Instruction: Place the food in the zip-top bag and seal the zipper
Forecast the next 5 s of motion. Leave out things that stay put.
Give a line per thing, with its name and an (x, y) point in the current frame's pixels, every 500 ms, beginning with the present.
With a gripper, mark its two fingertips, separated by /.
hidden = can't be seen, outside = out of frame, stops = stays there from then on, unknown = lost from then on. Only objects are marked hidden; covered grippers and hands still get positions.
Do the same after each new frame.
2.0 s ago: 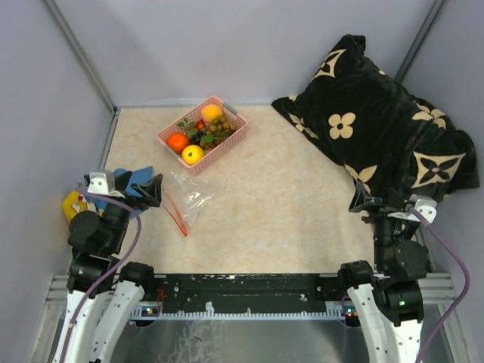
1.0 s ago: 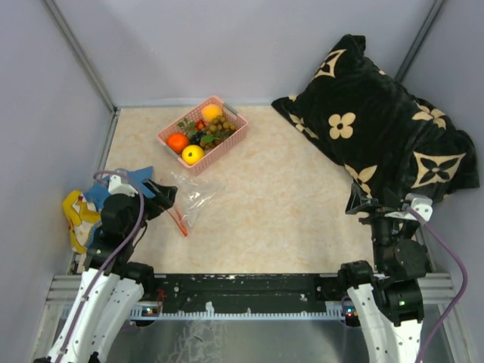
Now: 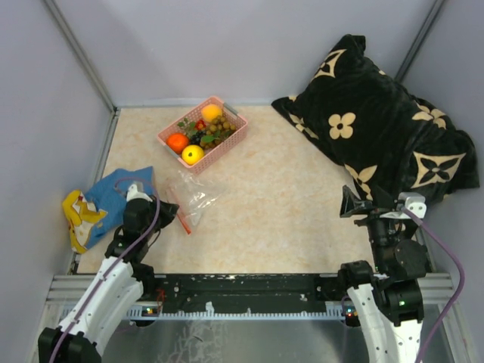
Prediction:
clear zip-top bag with orange zipper: (192, 198) (200, 197) (217, 196) (237, 195) (251, 194) (257, 194) (256, 188) (256, 201) (253, 202) stops
robot's left gripper: (176, 205)/(176, 205) (187, 198)/(187, 198) (204, 195)/(204, 195) (229, 193)/(229, 193) (242, 193)/(242, 193) (250, 193)/(250, 193) (246, 191)/(248, 191) (222, 200)/(230, 198) (225, 213)/(232, 207) (231, 211)/(237, 205) (229, 211)/(234, 204)
robot's right gripper: (347, 184)/(376, 185) (325, 186)/(350, 182) (299, 190)/(317, 185) (273, 195)/(287, 189) (250, 203)/(264, 195) (243, 207)/(256, 200) (255, 197)/(255, 197) (260, 200)/(260, 200) stops

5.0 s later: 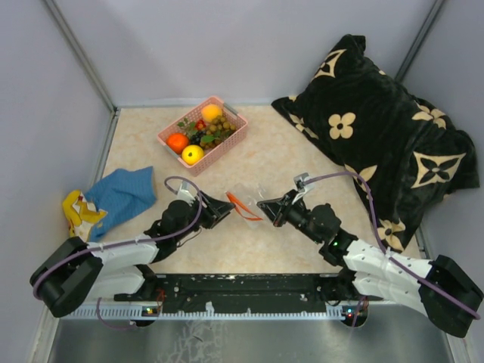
clear zip-top bag with orange zipper: (250, 203) (250, 203) (248, 197) (243, 185) (248, 190) (251, 191) (255, 193) (257, 196) (260, 186) (261, 173) (268, 172)
robot's left gripper: (229, 211)/(234, 204) (237, 208)/(240, 204) (238, 203)/(238, 203) (237, 179)/(237, 179) (244, 184)/(244, 184) (246, 187)/(246, 187) (241, 192)/(241, 192) (248, 195)/(248, 195) (243, 180)/(243, 180) (238, 167)/(238, 167) (236, 158)/(247, 158)
robot's right gripper: (258, 202)/(259, 201) (258, 203)/(258, 203) (260, 206)/(261, 205) (258, 200)/(269, 195) (253, 189)/(269, 182) (262, 182)/(278, 179) (273, 190)/(281, 188) (264, 193)/(275, 190) (276, 184)/(277, 183) (285, 174)/(285, 174) (287, 165)/(288, 164)

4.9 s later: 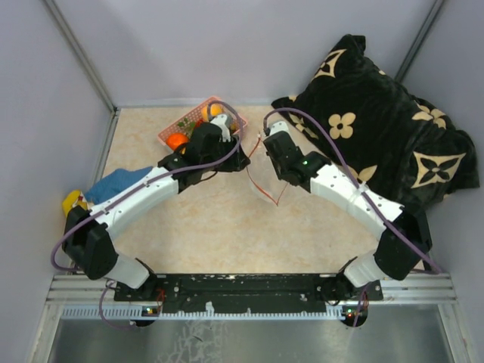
clear zip-top bag with orange zipper: (268, 172) (271, 171) (274, 171) (277, 171) (278, 172) (276, 172) (271, 166) (265, 165) (262, 165) stops
yellow apple: hidden hidden hidden (193, 155) (195, 156) (196, 153) (207, 142) (232, 146) (249, 149) (245, 157) (239, 166)
robot's left gripper: (238, 160)/(248, 160) (213, 151)/(231, 147) (191, 147)/(212, 143) (184, 150)/(205, 148) (187, 156)/(208, 153) (187, 152)/(207, 149) (200, 139)/(218, 134) (231, 142)/(246, 140) (244, 143)/(258, 145) (241, 143)/(257, 145) (230, 164)/(247, 162)
robot's right gripper: (287, 166)/(287, 166) (292, 163)/(292, 162) (292, 162)/(293, 162) (292, 161)/(293, 161) (292, 164)/(293, 164) (292, 163)/(292, 163) (284, 157)/(284, 156) (276, 155)/(276, 154) (272, 156)/(272, 156) (270, 159)/(271, 159) (265, 158)/(265, 157)

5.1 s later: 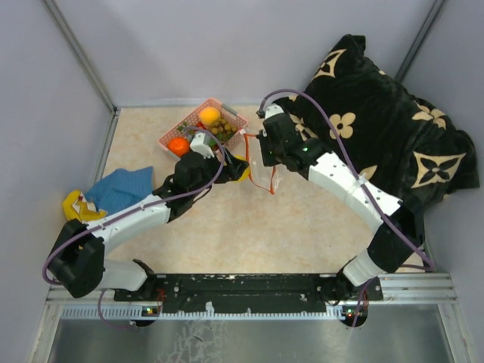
clear zip-top bag with orange zipper: (261, 163) (257, 162) (255, 164) (253, 164) (250, 165) (251, 164) (250, 162) (249, 161) (249, 160) (250, 165) (252, 170)
yellow apple: (237, 169) (240, 161) (244, 155) (244, 154) (240, 163) (243, 159) (242, 160) (242, 162) (242, 164) (244, 172) (246, 180)
robot's left gripper: (229, 165)/(247, 163) (233, 158)/(249, 156) (239, 150)/(254, 148) (240, 150)/(255, 148) (232, 160)/(251, 158) (236, 155)/(255, 154) (236, 162)/(257, 164) (236, 163)/(258, 164) (235, 163)/(257, 165) (235, 165)/(258, 166) (232, 161)/(255, 160)
robot's right gripper: (264, 155)/(265, 155) (262, 160)/(263, 160) (258, 161)/(258, 161) (256, 161)/(256, 161) (254, 163)/(254, 163) (255, 160)/(255, 160) (257, 158)/(257, 158) (253, 155)/(254, 155) (250, 155)/(250, 155) (250, 158)/(250, 158) (252, 168)/(252, 168)

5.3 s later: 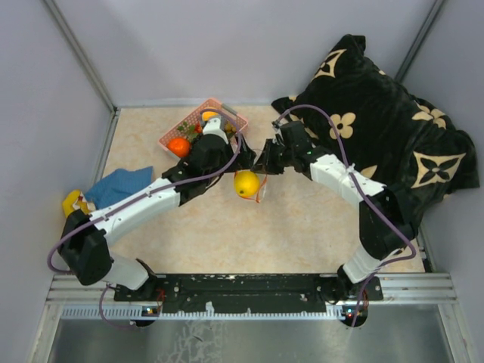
clear zip-top bag with orange zipper: (253, 172) (253, 171) (253, 171) (254, 171) (255, 167) (255, 159) (262, 154) (275, 156) (270, 156) (265, 151) (270, 153)
yellow apple: (247, 184) (248, 182) (248, 181) (250, 184) (253, 179) (257, 170) (265, 167) (275, 175) (266, 176) (253, 168) (265, 175)
robot's left gripper: (230, 156)/(253, 153) (219, 162)/(234, 157) (228, 169)/(238, 166) (233, 175)/(242, 171) (241, 171)/(241, 171) (239, 156)/(239, 156) (250, 151)/(250, 151) (254, 162)/(264, 160) (262, 161)/(262, 161) (260, 149)/(260, 149) (261, 152)/(261, 152)
robot's right gripper: (252, 170)/(253, 170) (254, 168)/(254, 169) (254, 168)/(254, 168) (254, 168)/(254, 168) (255, 168)/(255, 168) (268, 160)/(269, 160) (278, 148)/(279, 148) (279, 152)/(279, 152) (277, 151)/(278, 151) (281, 145)/(292, 143) (278, 134)/(288, 132)

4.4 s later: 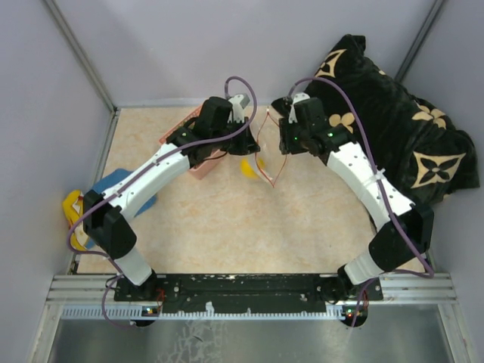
clear zip-top bag with orange zipper: (264, 151) (269, 153) (269, 152) (271, 151) (276, 151) (286, 149) (289, 152) stops
yellow apple: (252, 167) (263, 174) (262, 173) (265, 172) (272, 170) (285, 159) (285, 166) (291, 164) stops
robot's left gripper: (260, 149)/(260, 149) (261, 151)/(261, 151) (254, 150)/(254, 150) (257, 149)/(257, 149) (254, 150)/(254, 150) (248, 144)/(258, 148) (206, 130)/(227, 129) (171, 139)/(193, 134) (168, 144)/(187, 142) (170, 145)/(190, 143) (174, 147)/(194, 145)
robot's right gripper: (281, 147)/(291, 145) (278, 136)/(289, 133) (292, 130)/(292, 129) (281, 129)/(291, 125) (288, 125)/(288, 125) (299, 124)/(299, 123) (303, 123)/(304, 122) (303, 123)/(303, 123) (301, 125)/(302, 124) stops

